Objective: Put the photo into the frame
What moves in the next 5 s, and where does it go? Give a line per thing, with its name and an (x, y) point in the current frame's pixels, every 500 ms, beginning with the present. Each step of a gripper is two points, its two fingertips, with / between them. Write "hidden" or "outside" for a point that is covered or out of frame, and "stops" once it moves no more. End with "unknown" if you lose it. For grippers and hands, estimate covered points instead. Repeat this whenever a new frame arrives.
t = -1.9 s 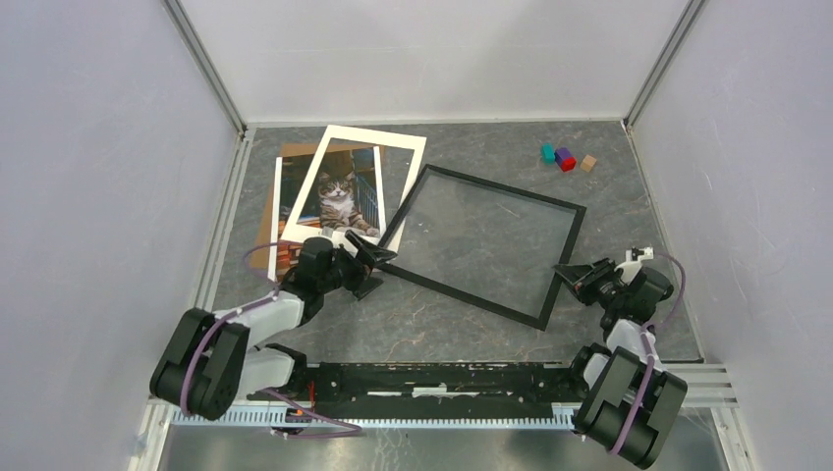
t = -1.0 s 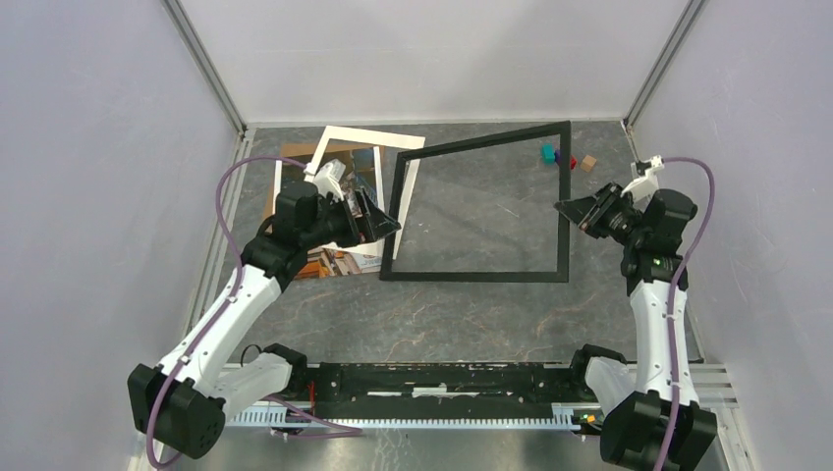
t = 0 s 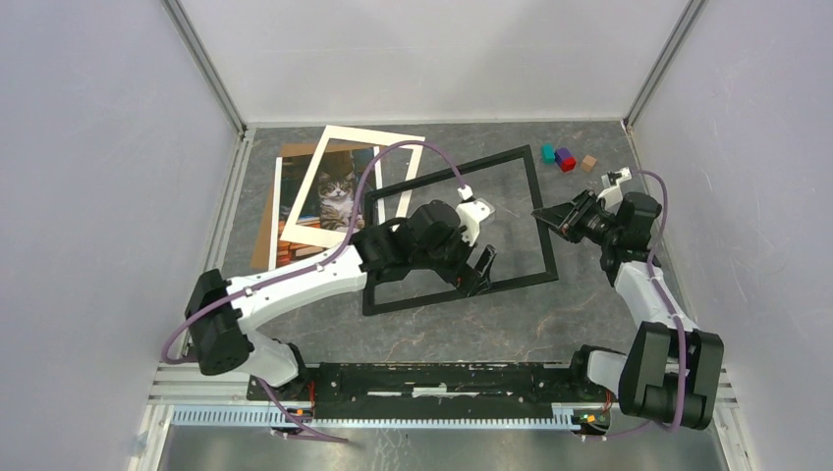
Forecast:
black picture frame: (454, 233) (457, 224) (439, 229) (428, 249) (428, 250) (428, 250) (428, 250) (428, 250) (428, 250) (428, 250) (419, 249)
clear glazing sheet: (454, 233) (457, 224) (441, 230) (431, 248) stops
white mat border: (358, 189) (358, 183) (346, 185) (341, 190) stops
robot's left gripper: (464, 259)/(490, 283) (442, 262)/(471, 280) (435, 267)/(465, 279) (453, 274)/(481, 283) (470, 266)/(501, 270) (452, 272)/(484, 272) (456, 270)/(487, 268) (457, 269)/(488, 267) (444, 268)/(477, 272) (417, 253)/(450, 256) (407, 248)/(441, 250)
robot's right gripper: (535, 212)/(537, 214) (538, 202)/(538, 204) (520, 209)/(522, 211) (519, 243)/(541, 247) (567, 254)/(597, 265) (559, 257)/(587, 267) (549, 252)/(573, 261) (536, 260)/(556, 272) (543, 270)/(570, 278) (514, 271)/(532, 269) (516, 264)/(516, 264)

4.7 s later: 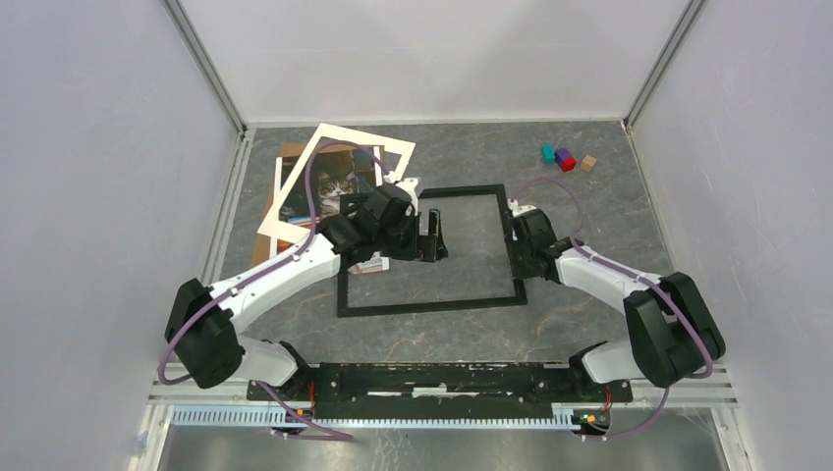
black picture frame: (428, 250) (411, 247) (394, 245) (384, 243) (384, 243) (380, 234) (356, 229) (306, 261) (314, 259) stops
clear glazing sheet: (431, 248) (431, 247) (431, 246) (436, 243) (445, 241) (450, 238) (463, 233) (471, 230) stops
white mat border: (341, 190) (337, 190) (333, 191) (331, 191) (331, 191) (330, 191) (327, 189) (320, 187) stops
robot's left gripper: (412, 250)/(446, 252) (400, 239)/(435, 241) (393, 228)/(428, 230) (452, 246)/(483, 250) (464, 252)/(486, 256) (468, 256)/(469, 256) (435, 253)/(435, 253) (385, 295)/(385, 295) (387, 277)/(417, 284) (477, 261)/(510, 268) (468, 260)/(499, 259)
robot's right gripper: (514, 270)/(520, 269) (509, 241)/(509, 241) (470, 216)/(470, 216) (521, 229)/(545, 229) (539, 265)/(569, 269) (538, 261)/(567, 266) (538, 258)/(567, 263) (537, 259)/(567, 263) (539, 260)/(572, 263) (554, 273)/(585, 283) (542, 268)/(568, 276)

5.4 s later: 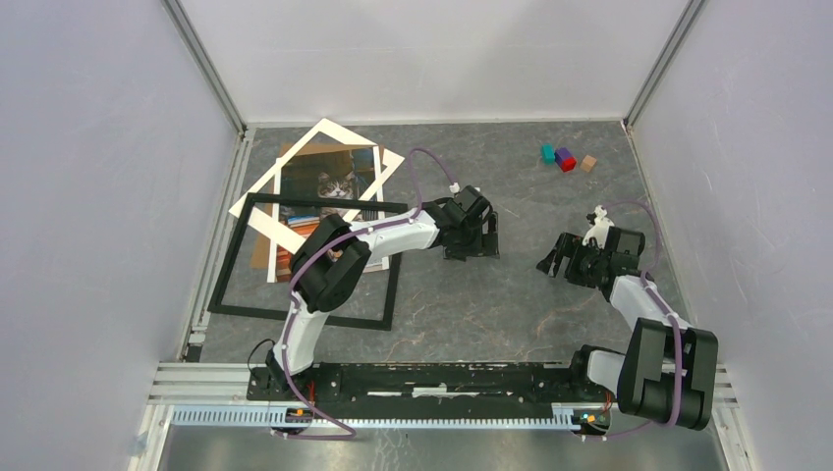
robot's left gripper: (467, 260)/(498, 257) (468, 259)/(498, 257) (468, 259)/(498, 257) (468, 259)/(498, 256) (468, 259)/(499, 255) (469, 261)/(498, 263) (470, 248)/(499, 257) (443, 246)/(472, 242) (455, 252)/(481, 242) stops
robot's right gripper: (536, 267)/(561, 273) (522, 280)/(542, 289) (519, 277)/(539, 290) (522, 262)/(538, 277) (525, 263)/(541, 280) (527, 262)/(545, 279) (526, 264)/(544, 278) (521, 268)/(543, 279) (508, 264)/(526, 279) (505, 260)/(515, 281) (513, 234)/(526, 254)

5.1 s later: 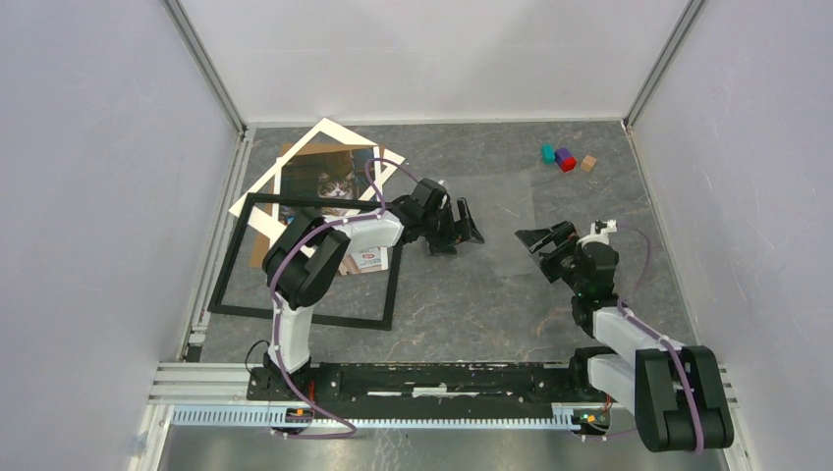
clear glazing sheet: (471, 230) (471, 230) (471, 230) (471, 230) (471, 230) (471, 230) (471, 230) (471, 230) (471, 232) (483, 226) (562, 197)
robot's left gripper: (457, 252)/(483, 242) (457, 252)/(482, 242) (457, 252)/(482, 242) (457, 253)/(483, 242) (457, 253)/(482, 242) (457, 253)/(482, 243) (457, 253)/(482, 243) (457, 254)/(482, 243) (449, 259)/(476, 251) (400, 247)/(431, 245) (379, 275)/(412, 276)
robot's right gripper: (518, 232)/(531, 252) (523, 239)/(541, 256) (505, 252)/(522, 266) (518, 252)/(542, 265) (503, 253)/(523, 266) (501, 256)/(511, 276) (499, 251)/(507, 272) (496, 247)/(501, 270) (503, 252)/(505, 259) (523, 258)/(523, 258) (581, 212)/(581, 212)

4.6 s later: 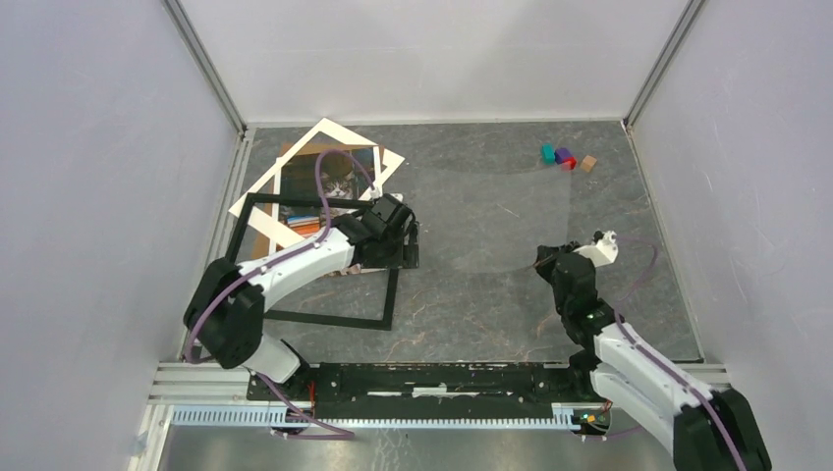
black picture frame: (314, 259) (314, 259) (393, 265) (449, 265) stops
clear glazing sheet: (492, 220) (588, 189) (640, 160) (644, 150) (567, 169) (437, 169) (436, 225) (437, 238) (430, 238) (436, 237) (444, 250)
white mat border: (320, 187) (320, 187) (335, 195) (349, 193) stops
robot's left gripper: (383, 264)/(415, 263) (388, 274)/(419, 276) (462, 269)/(490, 271) (526, 269)/(556, 272) (374, 229)/(404, 223) (311, 267)/(337, 246) (299, 259)/(326, 238) (340, 276)/(364, 259) (354, 279)/(374, 265) (363, 281)/(381, 269) (358, 275)/(383, 261)
robot's right gripper: (541, 246)/(541, 246) (603, 200)/(603, 200) (627, 183)/(627, 183) (635, 167)/(635, 167) (576, 156)/(576, 156) (436, 155)/(436, 155) (485, 219)/(485, 219) (499, 250)/(499, 250) (491, 247)/(494, 252) (472, 249)/(475, 253) (492, 271)/(492, 271)

